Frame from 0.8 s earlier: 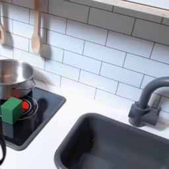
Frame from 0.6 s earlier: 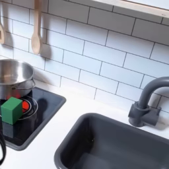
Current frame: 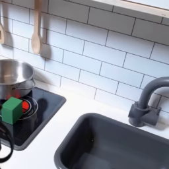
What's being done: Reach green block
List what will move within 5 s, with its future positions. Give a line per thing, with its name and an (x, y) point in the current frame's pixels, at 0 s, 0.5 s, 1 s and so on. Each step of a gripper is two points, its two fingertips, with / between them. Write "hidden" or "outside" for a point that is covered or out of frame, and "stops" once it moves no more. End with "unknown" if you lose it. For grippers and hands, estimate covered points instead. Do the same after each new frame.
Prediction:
black robot gripper: outside outside outside (25, 129)/(0, 121) (21, 116)/(0, 109) (17, 111)/(0, 106) (12, 106)/(0, 102) (16, 112)/(0, 106) (19, 118)/(0, 111) (18, 124)/(0, 116) (18, 126)/(0, 119)

